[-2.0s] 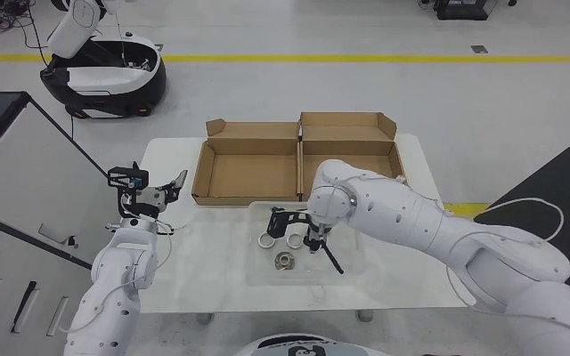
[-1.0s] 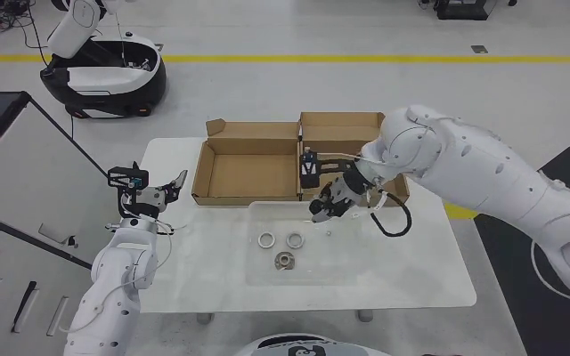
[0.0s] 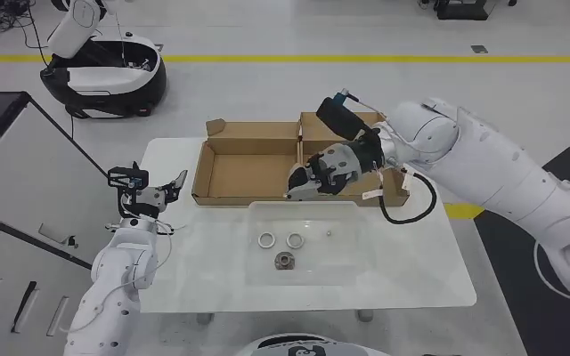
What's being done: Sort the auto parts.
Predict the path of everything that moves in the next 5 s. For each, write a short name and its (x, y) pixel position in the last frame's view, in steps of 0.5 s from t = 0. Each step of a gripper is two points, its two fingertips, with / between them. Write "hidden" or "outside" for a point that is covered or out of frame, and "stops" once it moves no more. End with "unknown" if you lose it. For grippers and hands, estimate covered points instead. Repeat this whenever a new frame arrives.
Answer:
small silver bolt: (286, 196) (286, 196) (288, 190) (366, 189) (334, 200) (330, 205) (346, 206) (333, 210) (386, 196) (402, 186) (402, 186)
robot's right gripper: (285, 192)/(285, 191) (285, 192)/(285, 191) (285, 186)/(285, 186) (359, 182)/(357, 181) (325, 193)/(324, 193) (385, 209)/(384, 208) (394, 192)/(393, 191) (314, 206)/(313, 205) (386, 179)/(385, 178) stops

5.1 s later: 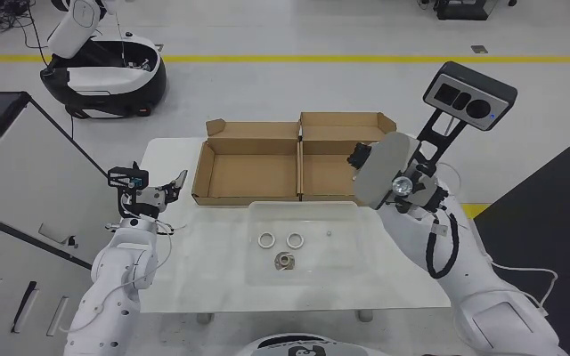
small silver bolt: (402, 186) (402, 186) (383, 174) (352, 155) (329, 140) (341, 146) (353, 148) (352, 150) hidden hidden hidden
robot's right gripper: (386, 179)/(384, 178) (386, 179)/(384, 178) (379, 174)/(378, 173) (322, 142)/(322, 141) (327, 133)/(327, 133) (342, 143)/(342, 143) (355, 148)/(355, 147) (355, 148)/(355, 147) (347, 160)/(347, 160) (344, 162)/(345, 162) (344, 167)/(344, 167)

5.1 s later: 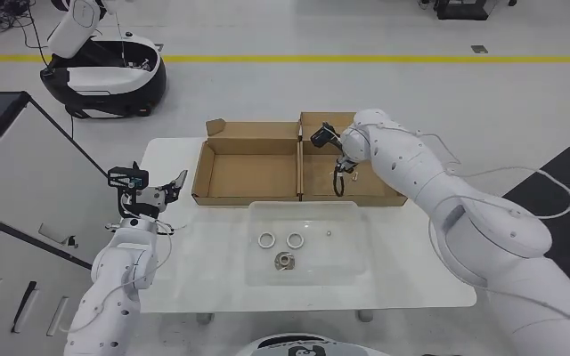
robot's right gripper: (344, 169)/(344, 168) (341, 177)/(341, 177) (338, 184)/(346, 177) (330, 175)/(344, 161) (318, 166)/(339, 133) (317, 178)/(333, 137) (341, 210)/(351, 159) (346, 219)/(353, 166) (338, 243)/(339, 186) (340, 265)/(339, 211) (332, 266)/(333, 217)

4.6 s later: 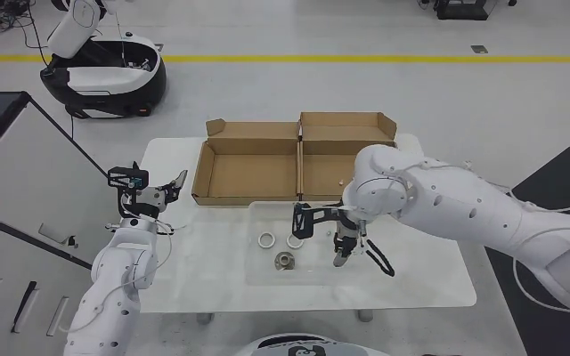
small silver bolt: (329, 233) hidden hidden hidden hidden hidden hidden hidden hidden hidden (300, 225)
robot's right gripper: (338, 268)/(337, 214) (330, 262)/(332, 217) (327, 250)/(331, 223) (327, 244)/(330, 222) (328, 243)/(331, 223) (327, 243)/(332, 221) (327, 241)/(332, 222) (328, 237)/(331, 227) (328, 234)/(331, 224) (330, 228)/(330, 228) (309, 219)/(309, 219)

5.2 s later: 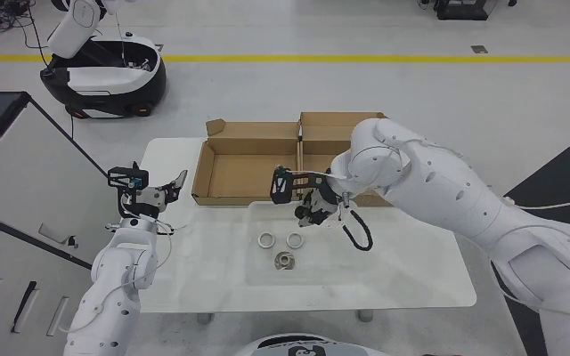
small silver bolt: (300, 225) (293, 218) (292, 209) (292, 200) (291, 191) (292, 190) (293, 192) (332, 183) (373, 177) (328, 192) (353, 195)
robot's right gripper: (303, 219)/(303, 219) (300, 212)/(300, 211) (275, 194)/(275, 194) (279, 176)/(278, 175) (281, 180)/(280, 180) (338, 183)/(337, 182) (316, 180)/(315, 179) (315, 172)/(314, 172) (394, 163)/(392, 162) (302, 186)/(301, 185) (343, 187)/(342, 186)

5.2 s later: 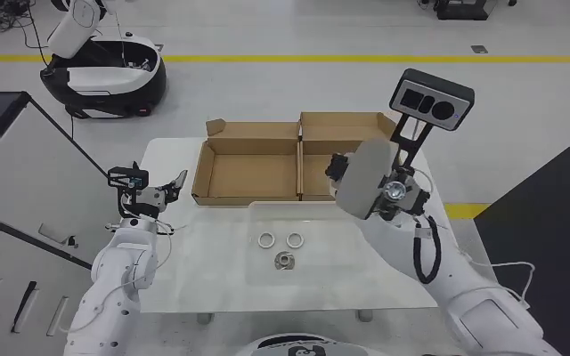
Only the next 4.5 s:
small silver bolt: (395, 190) (414, 193) (414, 193) (408, 170) (385, 127) (358, 120) (352, 133) (369, 146) (363, 158) (370, 171)
robot's right gripper: (372, 185)/(371, 184) (389, 187)/(387, 186) (389, 187)/(387, 186) (380, 166)/(378, 165) (386, 115)/(385, 115) (345, 119)/(345, 118) (356, 130)/(356, 130) (371, 144)/(371, 143) (366, 155)/(367, 155) (373, 170)/(373, 170)

